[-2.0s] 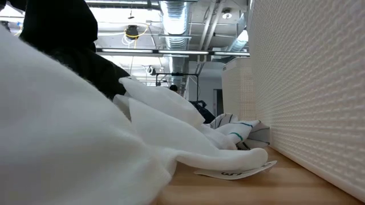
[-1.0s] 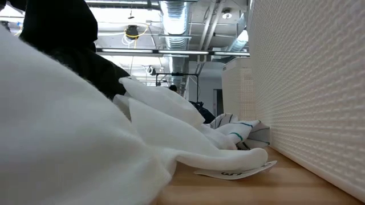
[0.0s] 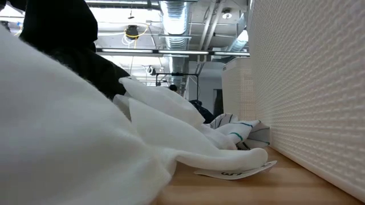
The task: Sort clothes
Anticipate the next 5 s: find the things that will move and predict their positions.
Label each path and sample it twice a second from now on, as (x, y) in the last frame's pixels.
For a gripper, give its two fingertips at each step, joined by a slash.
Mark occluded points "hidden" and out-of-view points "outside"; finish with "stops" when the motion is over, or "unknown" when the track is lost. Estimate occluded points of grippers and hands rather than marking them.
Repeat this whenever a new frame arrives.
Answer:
right gripper: outside outside outside outside outside outside (121, 76)/(128, 77) (143, 97)/(149, 97) (165, 118)/(170, 117) (171, 122)/(174, 121) (175, 123)/(178, 122)

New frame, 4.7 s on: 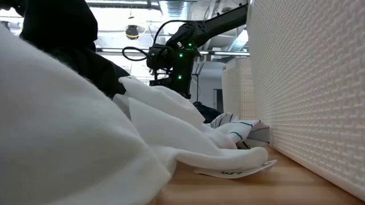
navy patterned shirt: (192, 116) (193, 116) (174, 91) (171, 60) (175, 57) (178, 55) (182, 52) (189, 52) (211, 51) (232, 66) (240, 79)
left gripper: outside outside outside outside outside outside (180, 14)/(175, 7) (173, 13)/(168, 2) (154, 12)/(147, 0) (150, 21)/(142, 5) (150, 27)/(141, 8)
right gripper: (174, 123)/(177, 122) (176, 123)/(179, 122) (169, 67)/(172, 67) (172, 23)/(175, 23) (176, 19)/(179, 19) (180, 15)/(183, 15) (185, 11)/(188, 11) (193, 4)/(196, 4) outside outside outside

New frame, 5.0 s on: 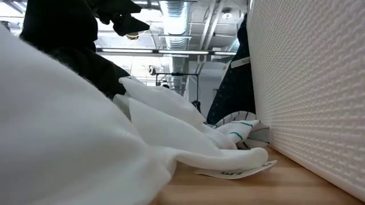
navy patterned shirt: (240, 79) (240, 81) (240, 81) (240, 81) (240, 81) (240, 81) (239, 81) (234, 80) (229, 73) (224, 66) (221, 61)
left gripper: (150, 27)/(141, 8) (148, 31)/(139, 14) (147, 34)/(137, 18) (144, 40)/(133, 24) (141, 43)/(128, 28) (139, 43)/(127, 28) (138, 43)/(127, 28) (144, 43)/(132, 29) (171, 44)/(159, 37) (197, 45)/(186, 44) (224, 49)/(216, 50)
right gripper: outside outside outside outside (216, 81)/(227, 63) (219, 100)/(229, 88) (219, 99)/(224, 94) (212, 89)/(216, 87) outside outside outside

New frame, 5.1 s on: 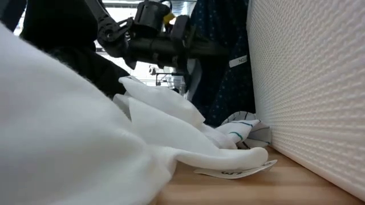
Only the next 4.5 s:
navy patterned shirt: (221, 61) (217, 57) (210, 48) (240, 31) (249, 42) (250, 48) stops
left gripper: (229, 51)/(222, 50) (221, 44)/(218, 43) outside outside outside outside outside outside outside outside

